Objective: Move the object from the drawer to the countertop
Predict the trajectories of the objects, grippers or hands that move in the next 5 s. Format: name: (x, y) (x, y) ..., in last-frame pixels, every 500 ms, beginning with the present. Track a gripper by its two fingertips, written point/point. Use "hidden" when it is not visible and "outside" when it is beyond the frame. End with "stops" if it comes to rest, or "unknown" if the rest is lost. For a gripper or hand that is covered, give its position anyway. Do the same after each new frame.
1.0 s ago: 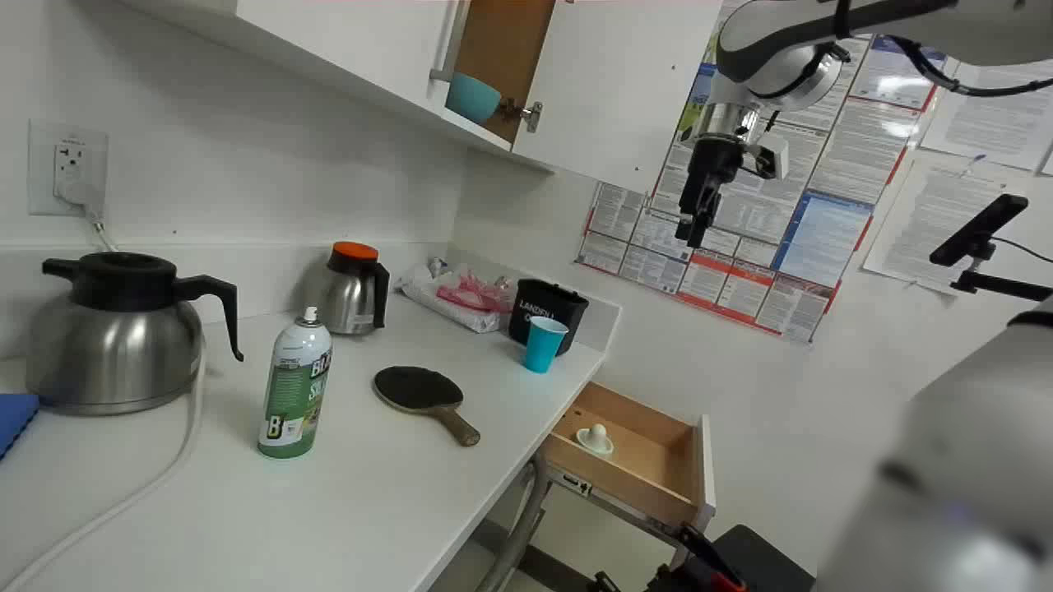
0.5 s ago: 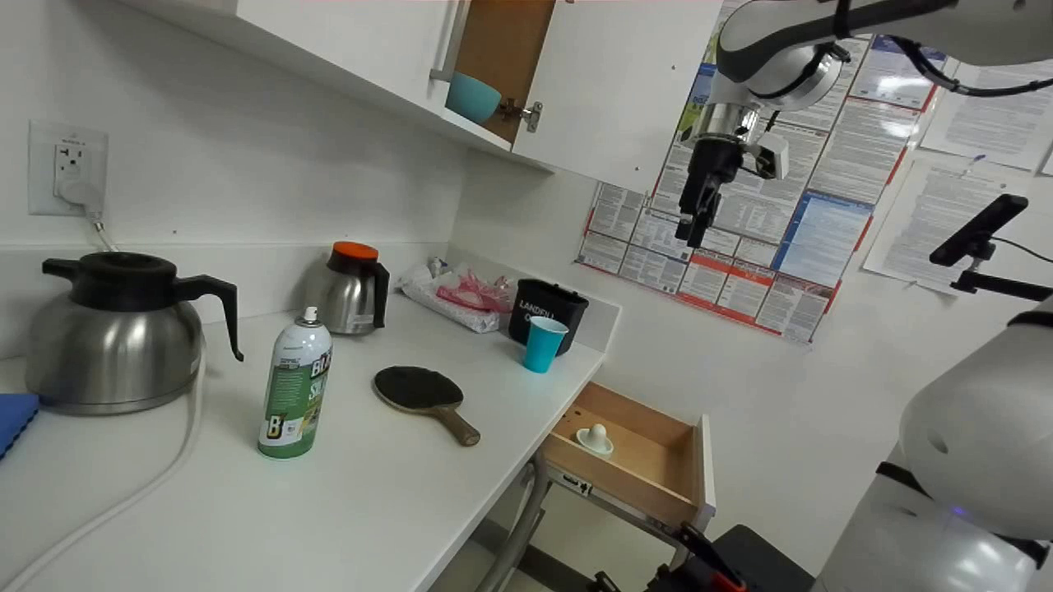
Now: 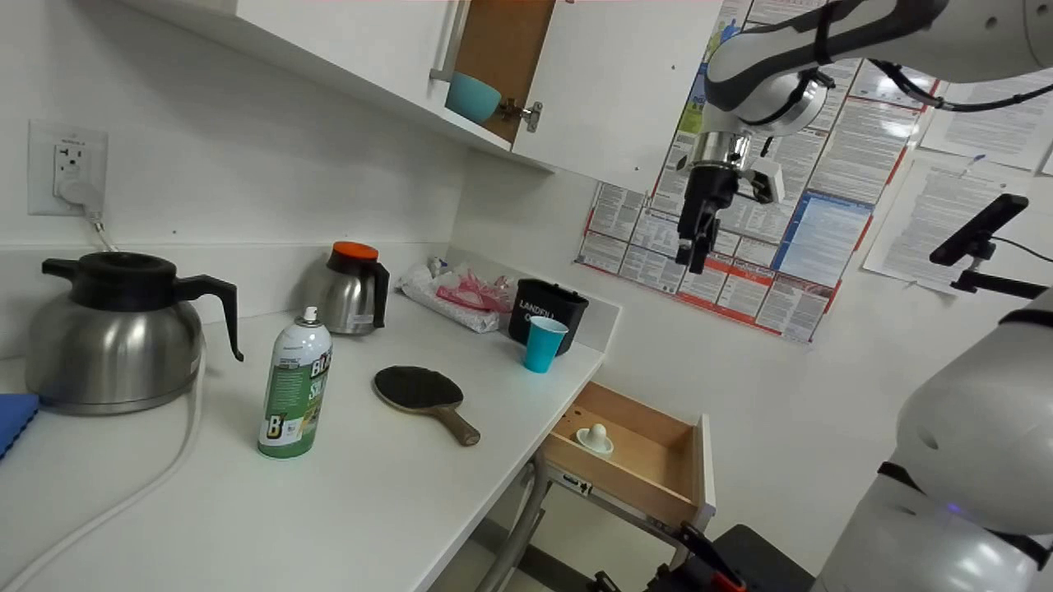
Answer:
gripper: (692, 274)/(681, 266) (672, 327)/(658, 319) (672, 326)/(658, 318) (675, 333)/(656, 331) (669, 369)/(643, 370) (665, 374)/(638, 375) (663, 385)/(640, 393) (657, 392)/(642, 405) (636, 397)/(621, 407) (621, 414)/(608, 423) (610, 419)/(596, 428)

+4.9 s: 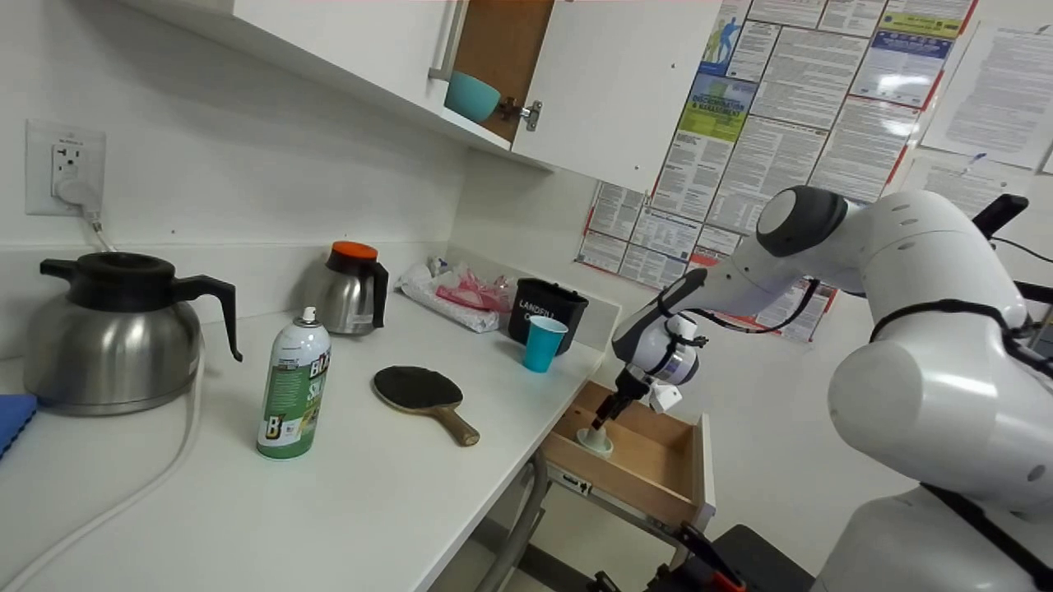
white plastic knob with round base: (596, 439) (596, 439) (597, 440) (601, 431) (610, 408) (613, 382) (573, 365) (537, 356) (502, 354) (474, 350) (466, 354)
gripper: (613, 418)/(598, 428) (600, 424)/(586, 434) (595, 433)/(587, 438) (595, 426)/(586, 430) (614, 403)/(604, 408) (614, 375)/(605, 381) (566, 358)/(558, 363) (531, 351)/(523, 357) (499, 344)/(491, 351) (468, 339)/(461, 346) (467, 332)/(452, 345)

